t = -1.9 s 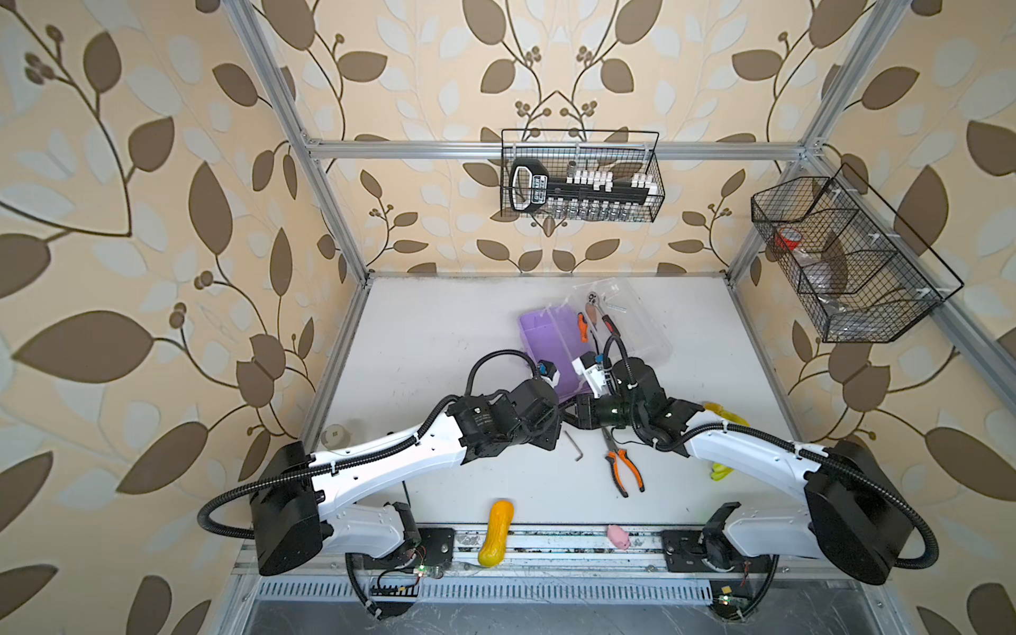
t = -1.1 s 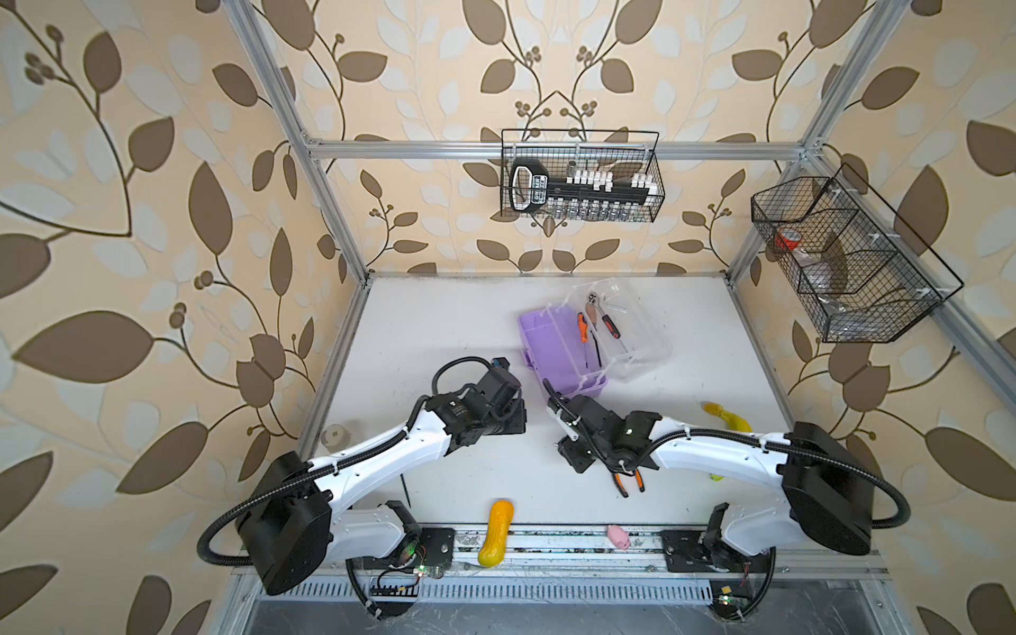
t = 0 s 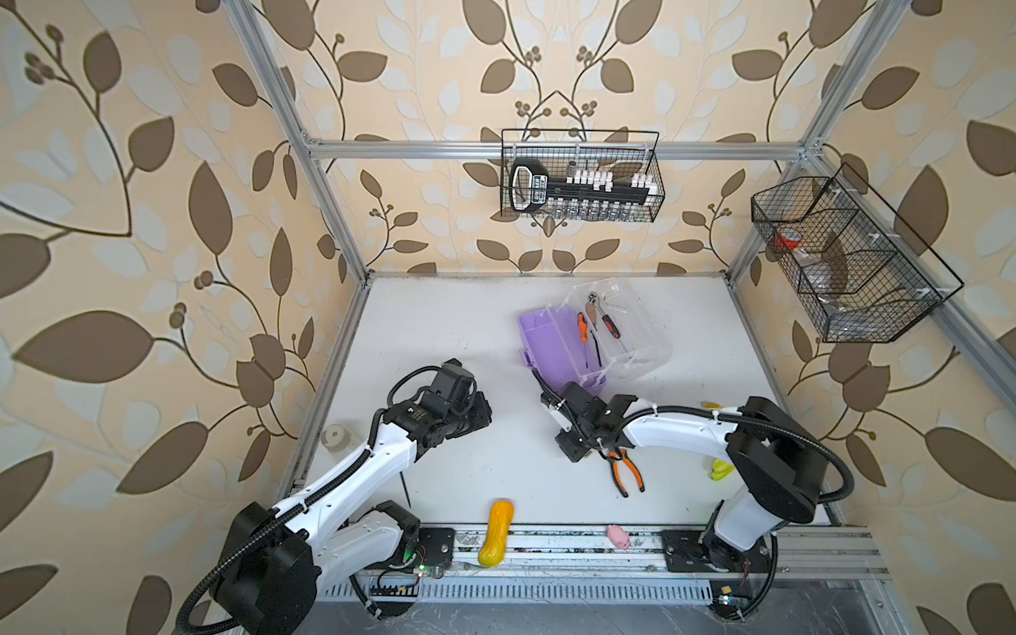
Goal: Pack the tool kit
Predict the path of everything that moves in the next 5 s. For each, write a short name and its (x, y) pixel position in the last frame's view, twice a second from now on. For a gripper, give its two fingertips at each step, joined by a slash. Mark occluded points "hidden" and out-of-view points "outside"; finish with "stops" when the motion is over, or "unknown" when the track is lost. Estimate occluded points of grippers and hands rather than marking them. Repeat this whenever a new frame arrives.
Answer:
orange-handled pliers: (621, 460) (621, 460) (621, 460) (621, 460) (621, 460) (622, 460) (616, 449) (598, 416) (580, 383) (562, 357) (551, 357)
left gripper: (489, 411)/(487, 422) (492, 413)/(491, 424) (494, 413)/(493, 424) (497, 413)/(495, 424) (500, 412)/(496, 423) (502, 412)/(499, 423) (507, 408)/(504, 420) (520, 399)/(514, 413) (533, 390)/(525, 406) (540, 385)/(530, 403) (513, 386)/(505, 407)
right gripper: (559, 440)/(571, 456) (602, 348)/(608, 365) (603, 327)/(611, 343) (608, 312)/(615, 332) (613, 345)/(622, 364) (616, 414)/(630, 426) (612, 449)/(629, 457) (595, 415)/(610, 425) (578, 380)/(592, 392) (555, 356)/(571, 365) (540, 360)/(560, 363)

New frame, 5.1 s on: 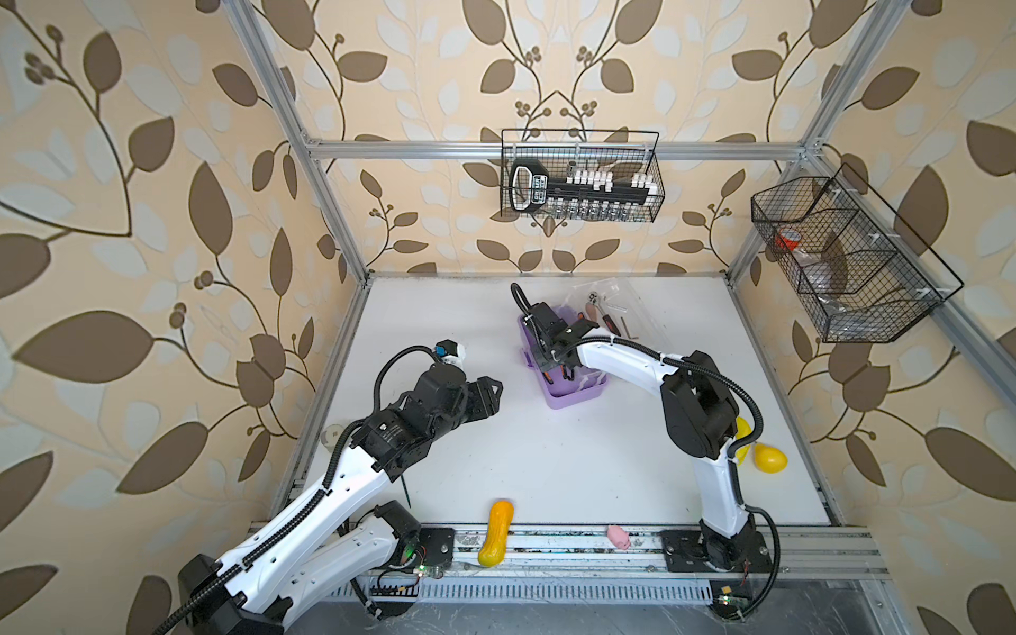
left gripper: (503, 386)/(497, 408) (499, 388)/(495, 410) (501, 389)/(499, 410) (511, 386)/(509, 404) (531, 378)/(527, 392) (542, 375)/(537, 388) stops
right gripper: (538, 362)/(559, 364) (538, 364)/(560, 365) (546, 345)/(566, 353) (598, 322)/(603, 347) (640, 376)/(647, 398) (647, 382)/(656, 396) (662, 357)/(673, 370) (662, 346)/(672, 357) (674, 330)/(682, 342) (662, 328)/(670, 338) (652, 325)/(657, 337)

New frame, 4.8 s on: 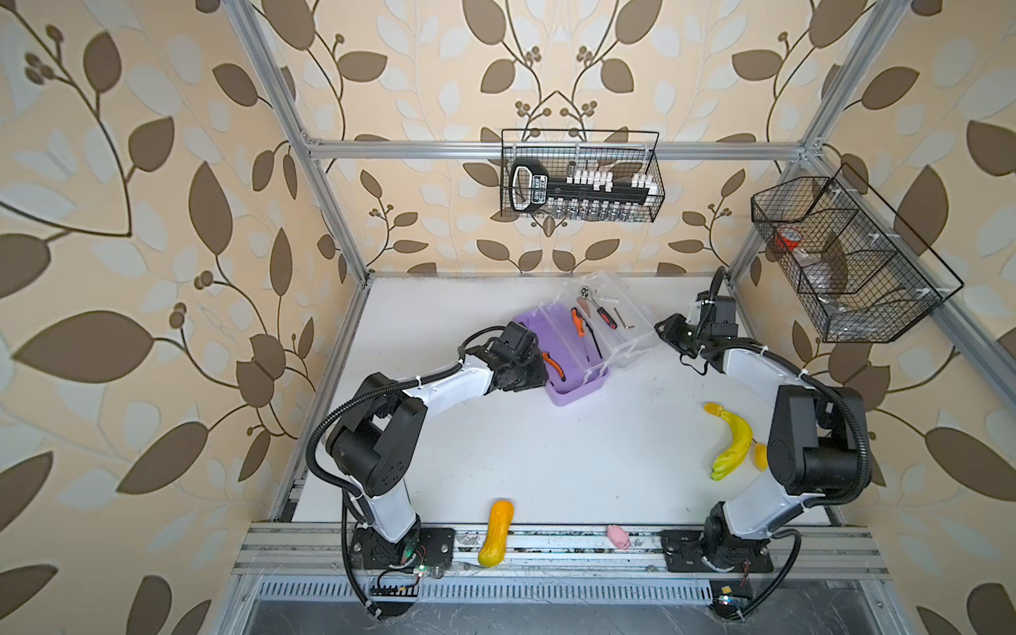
metal hex key: (624, 321) (617, 319) (608, 318) (601, 320) (598, 321) hidden hidden hidden hidden hidden hidden
orange-handled pliers: (548, 359) (539, 350) (536, 346) (539, 347) (542, 348) (543, 349) (533, 353) (523, 357) stops
purple toolbox with clear lid: (587, 337) (580, 330) (575, 327) (573, 326) (572, 325) (570, 325) (566, 326) (561, 328) stops
left gripper: (548, 371)/(543, 384) (545, 370)/(540, 383) (543, 370)/(538, 383) (546, 370)/(541, 383) (551, 370)/(546, 383) (549, 368)/(544, 381) (540, 375)/(535, 387) (531, 381)/(526, 393) stops
right gripper: (654, 327)/(662, 337) (650, 323)/(651, 338) (642, 321)/(639, 340) (629, 321)/(628, 341) (616, 321)/(617, 341) (600, 322)/(605, 341) (608, 318)/(621, 341) (607, 317)/(625, 343) (597, 319)/(616, 346) (593, 324)/(613, 351) (589, 329)/(609, 356)

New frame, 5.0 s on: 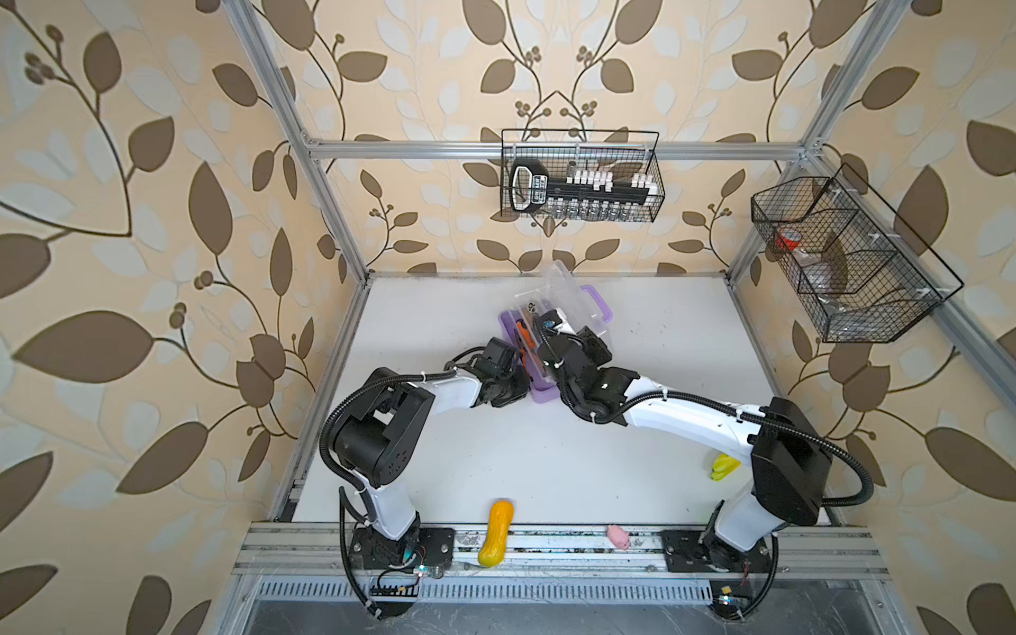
left gripper: (530, 383)/(524, 395) (530, 381)/(524, 394) (530, 381)/(524, 393) (530, 381)/(525, 392) (520, 364)/(514, 375) (518, 349)/(507, 366) (522, 346)/(514, 358) (525, 338)/(520, 348) (528, 335)/(523, 344) (527, 336)/(521, 346) (521, 349)/(517, 356)
right gripper: (589, 329)/(610, 356) (590, 333)/(608, 359) (584, 340)/(596, 364) (577, 346)/(584, 369) (579, 335)/(585, 356) (573, 319)/(581, 339) stops

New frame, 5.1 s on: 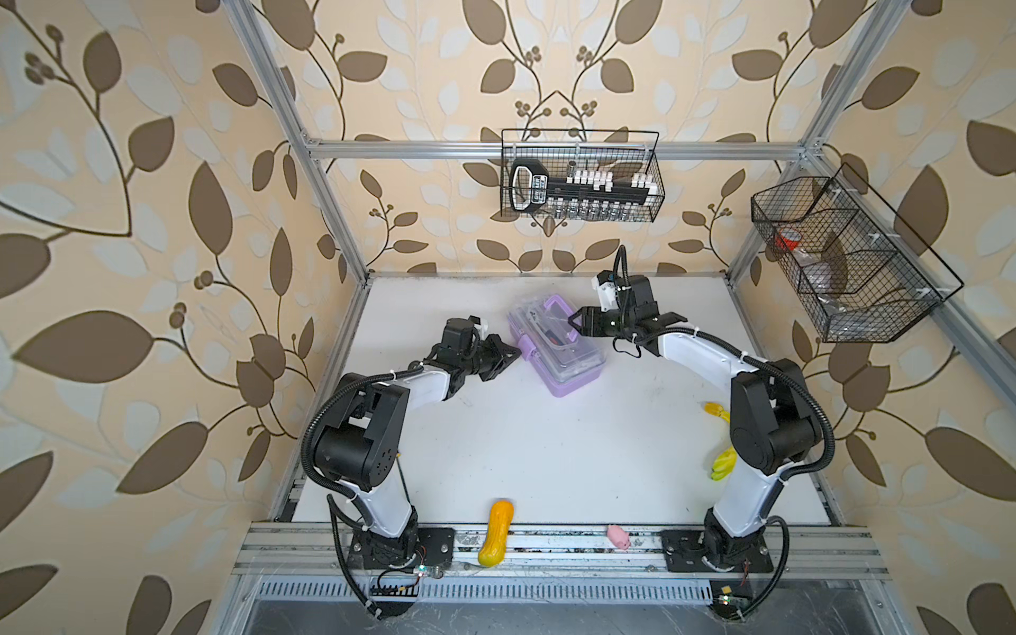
right gripper: (568, 319)/(579, 333) (568, 320)/(579, 334) (583, 306)/(595, 323) (583, 323)/(592, 338) (580, 325)/(587, 341) (577, 324)/(582, 341) (567, 325)/(573, 343) (557, 327)/(565, 346) (554, 324)/(561, 345) stops

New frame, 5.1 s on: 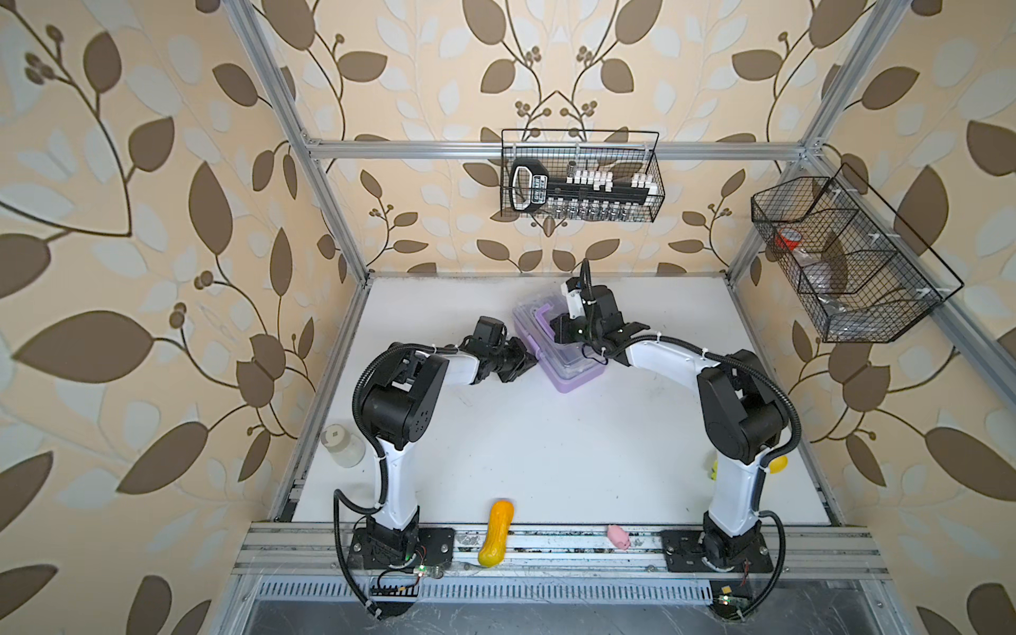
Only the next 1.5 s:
left gripper: (538, 359)/(532, 365) (510, 287)/(533, 295) (460, 333)/(472, 367) (435, 362)/(449, 397)
right gripper: (551, 321)/(557, 341) (589, 319)/(605, 348) (649, 341)/(646, 378) (659, 375)/(652, 406)

